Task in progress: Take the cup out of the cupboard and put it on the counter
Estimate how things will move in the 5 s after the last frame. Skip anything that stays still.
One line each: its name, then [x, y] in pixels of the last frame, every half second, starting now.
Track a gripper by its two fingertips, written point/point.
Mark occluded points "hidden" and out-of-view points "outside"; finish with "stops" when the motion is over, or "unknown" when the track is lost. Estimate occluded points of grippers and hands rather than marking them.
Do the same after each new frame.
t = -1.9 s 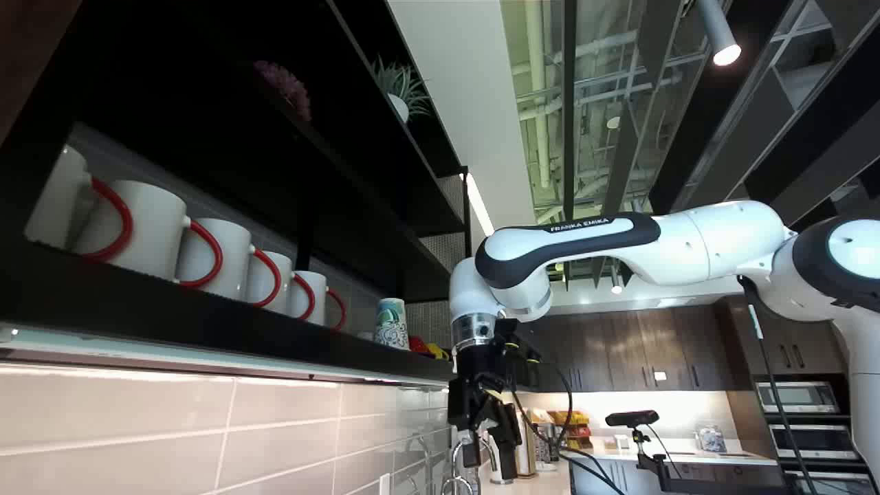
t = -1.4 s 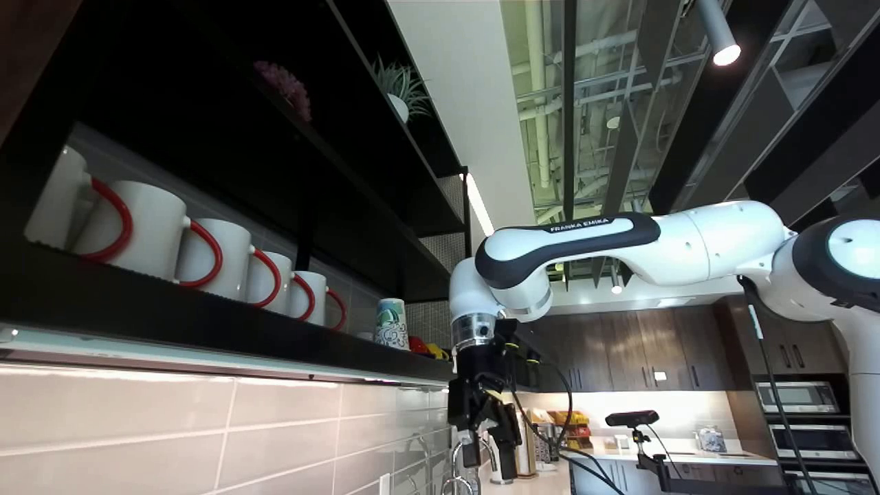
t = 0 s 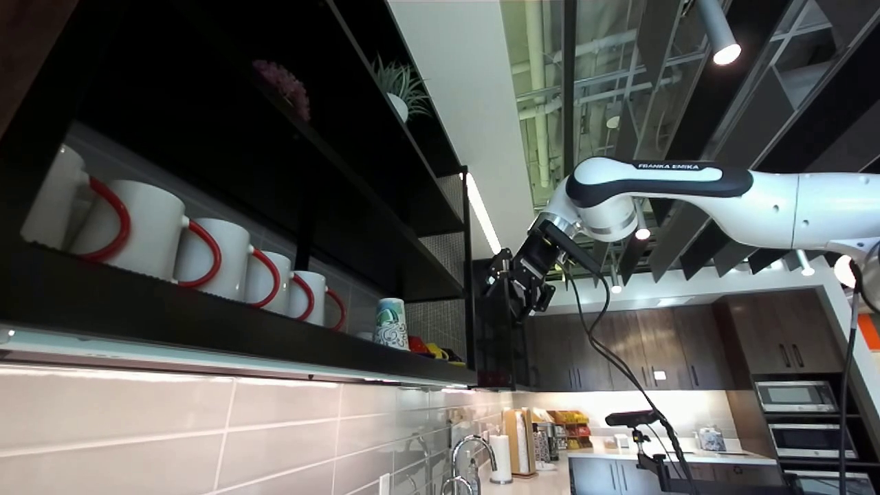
gripper: [519, 323]/[487, 299] [517, 323]/[486, 299] [517, 323]/[486, 299] [516, 326]/[484, 304] [487, 327]/[457, 306] [462, 324]/[435, 305] [448, 319]/[427, 302] [447, 318]/[427, 301] [440, 318]/[422, 303] [423, 317]/[409, 306] [410, 318]/[399, 306]

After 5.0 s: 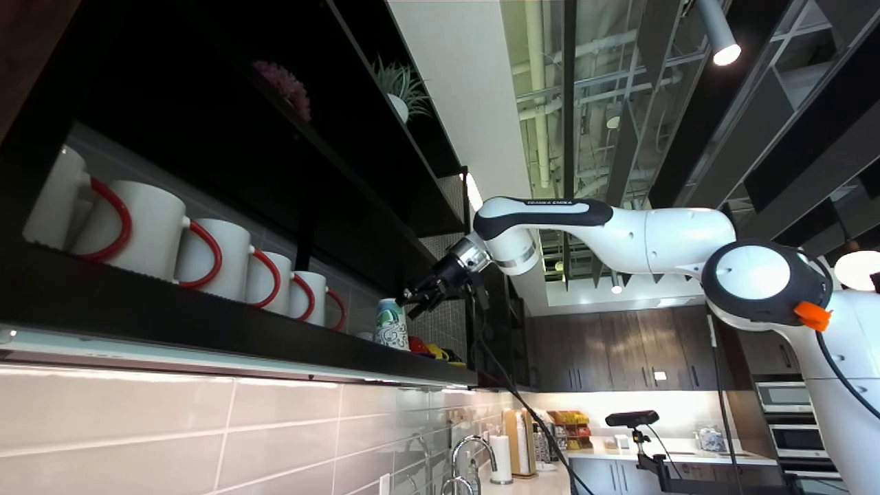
patterned paper cup: [392, 325] [392, 325] [392, 325] [393, 321] [414, 309] [450, 338] [487, 366] [488, 370] [491, 433] [482, 478] hidden
gripper: [410, 318]/[399, 306] [404, 317]/[393, 307] [398, 317]/[388, 310] [396, 315]/[389, 309] [416, 300]/[411, 292] [460, 314]/[458, 309] [475, 352]/[475, 351] [476, 354]/[475, 354] [474, 414]/[477, 421] [463, 459]/[471, 477] outside

